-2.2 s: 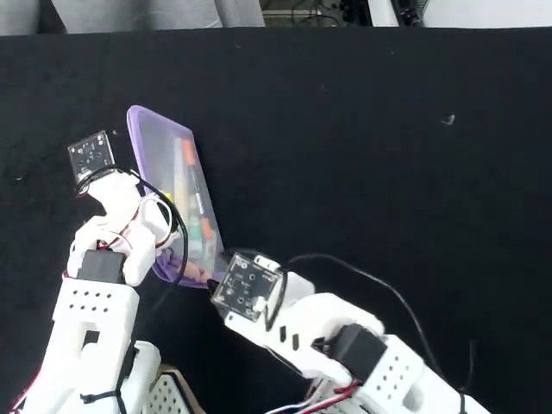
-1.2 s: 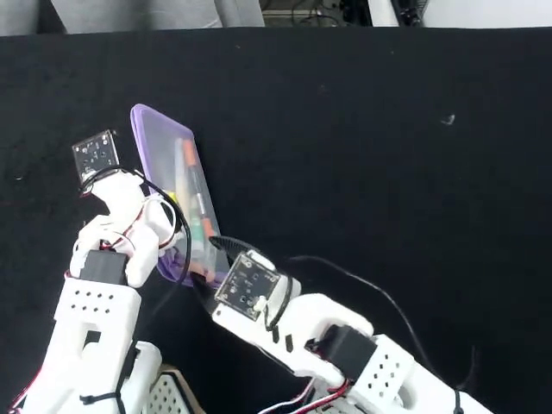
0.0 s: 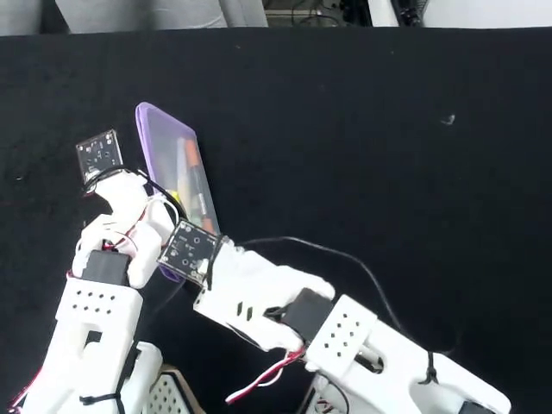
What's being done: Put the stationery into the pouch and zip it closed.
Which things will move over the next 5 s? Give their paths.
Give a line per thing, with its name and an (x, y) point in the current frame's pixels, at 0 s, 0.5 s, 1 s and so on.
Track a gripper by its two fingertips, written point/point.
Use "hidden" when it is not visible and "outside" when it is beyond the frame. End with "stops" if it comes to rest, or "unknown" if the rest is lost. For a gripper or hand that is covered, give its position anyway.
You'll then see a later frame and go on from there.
clear pouch with purple zipper: (179, 195) (168, 194) (161, 193) (150, 194) (142, 193) (136, 190) (138, 188) (141, 185) (155, 185) (161, 183) (160, 186)
left gripper: (167, 192)/(175, 191) (155, 190)/(163, 188) (148, 190)/(155, 188) (138, 191)/(145, 188) (135, 190)/(143, 188) (134, 187)/(142, 185) (141, 182)/(152, 180) (148, 177)/(161, 175) (161, 179)/(188, 178) (155, 183)/(193, 174) (148, 189)/(192, 176)
right gripper: (179, 260)/(193, 240) (179, 260)/(187, 248) (185, 260)/(190, 252) (209, 264)/(214, 257) (237, 255)/(242, 249) (254, 238)/(259, 232) (263, 222)/(269, 216) (273, 205)/(279, 200) (272, 194)/(278, 188) (267, 178)/(273, 172) (265, 171)/(271, 165)

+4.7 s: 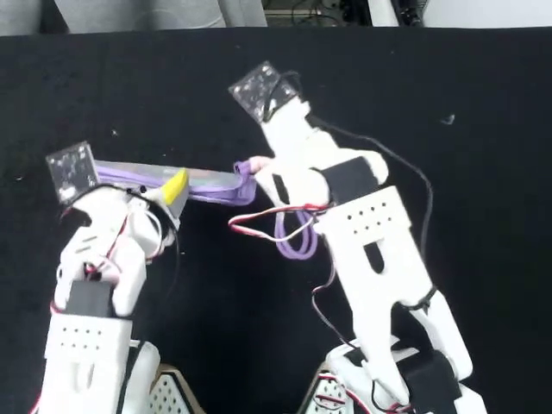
clear pouch with purple zipper: (160, 182) (160, 189) (161, 196) (160, 201) (154, 194) (159, 177) (159, 177) (159, 177) (157, 176) (158, 177) (176, 149)
left gripper: (145, 184)/(185, 169) (150, 193)/(196, 180) (156, 202)/(206, 192) (155, 205)/(211, 196) (124, 188)/(183, 177) (69, 184)/(129, 172) (57, 219)/(72, 216) (66, 229)/(76, 226) stops
right gripper: (266, 171)/(272, 165) (264, 172)/(270, 166) (263, 173)/(269, 167) (261, 172)/(267, 166) (262, 168)/(271, 161) (270, 166)/(293, 154) (255, 190)/(280, 176) (248, 191)/(270, 182) (249, 183)/(261, 176) (260, 150)/(267, 145) (265, 91)/(272, 86)

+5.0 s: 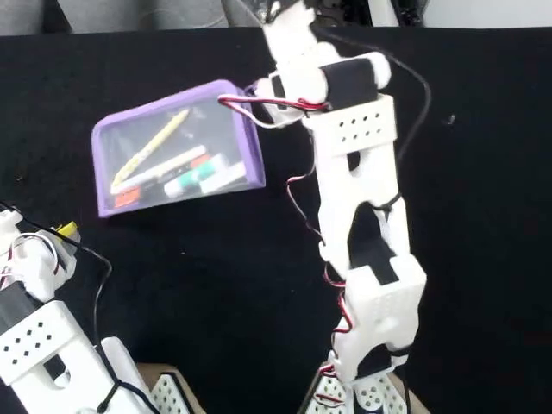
clear pouch with purple zipper: (176, 149) (204, 123) (188, 129) (175, 133) (173, 134) (177, 134) (160, 133) (158, 141) (176, 157) (193, 172) (193, 173)
left gripper: (65, 225)/(74, 223) (65, 225)/(74, 223) (71, 223)/(83, 219) (48, 194)/(66, 179) (39, 156)/(74, 128) (78, 150)/(121, 123) (149, 162)/(192, 150) (178, 172)/(224, 171) (172, 181)/(223, 184) (165, 190)/(222, 197) (105, 185)/(170, 185)
right gripper: (265, 91)/(272, 86) (269, 53)/(276, 47) (214, 70)/(220, 63) (190, 77)/(196, 70) (190, 78)/(196, 71) (188, 76)/(194, 69) (166, 75)/(172, 68) (164, 87)/(171, 80) (183, 105)/(190, 99) (203, 124)/(210, 117) (209, 136)/(216, 129)

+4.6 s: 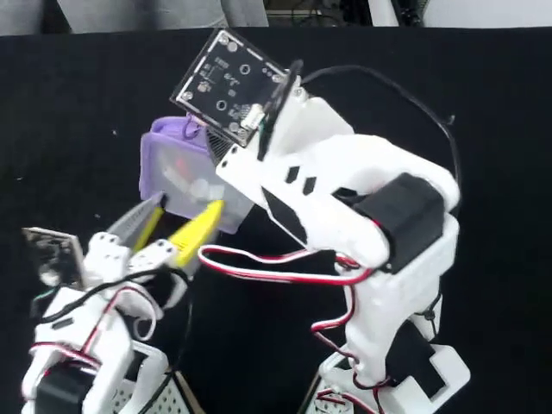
clear pouch with purple zipper: (197, 175) (192, 173) (192, 187) (197, 195) (213, 198) (216, 205) (216, 196) (216, 189) stops
left gripper: (164, 192)/(222, 200) (90, 183)/(158, 181) (78, 179)/(148, 186) (123, 182)/(184, 204) (151, 189)/(204, 220) (184, 220)/(228, 260) (189, 213)/(215, 238) (194, 208)/(206, 220) (194, 208)/(206, 221) (191, 209)/(204, 219) (190, 207)/(203, 218)
right gripper: (207, 128)/(214, 121) (209, 138)/(216, 131) (228, 164)/(234, 157) (242, 185)/(249, 179) (256, 215)/(262, 207) (256, 213)/(262, 205) (271, 191)/(278, 182) (289, 166)/(298, 156) (325, 130)/(335, 121) (345, 119)/(357, 109) (277, 171)/(297, 151)

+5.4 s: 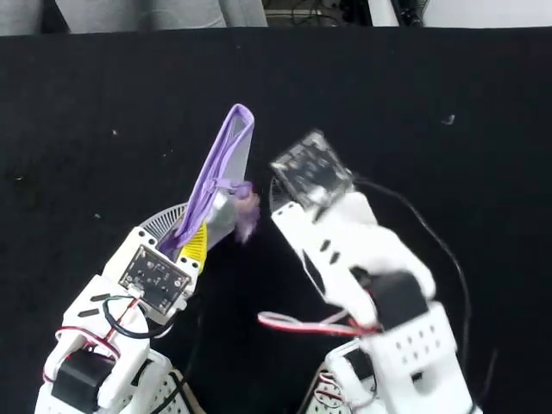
right gripper: (273, 177)/(298, 155) (245, 201)/(274, 173) (222, 220)/(255, 187) (220, 218)/(251, 191) (218, 217)/(248, 194) (225, 205)/(251, 185) (243, 177)/(265, 158) (261, 150)/(279, 130) (268, 109)/(283, 85) (271, 66)/(281, 51) (292, 41)/(301, 32)

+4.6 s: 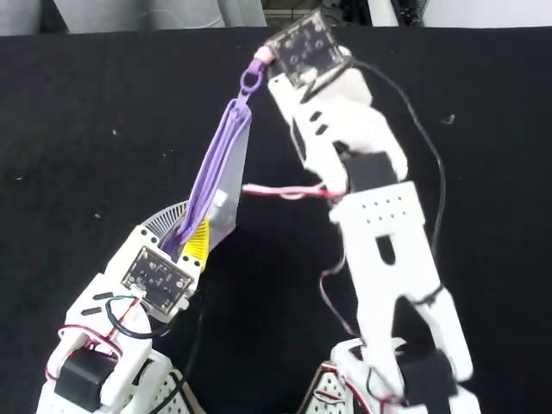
clear pouch with purple zipper: (213, 184) (215, 184) (221, 188) (234, 197) (240, 198) (211, 246) (202, 257) stops
left gripper: (194, 201)/(207, 215) (194, 202)/(208, 215) (177, 199)/(213, 219) (134, 190)/(223, 228) (55, 186)/(169, 195) (32, 188)/(149, 185) (30, 189)/(146, 181) (34, 199)/(127, 188) (44, 221)/(83, 214) (47, 242)/(61, 237) (52, 253)/(63, 249)
right gripper: (272, 59)/(281, 46) (298, 37)/(306, 28) (306, 52)/(315, 44) (316, 80)/(324, 73) (324, 97)/(332, 90) (276, 144)/(285, 136) (306, 140)/(355, 113) (342, 140)/(407, 107) (355, 169)/(384, 156) (352, 203)/(363, 199) (347, 225)/(355, 222)

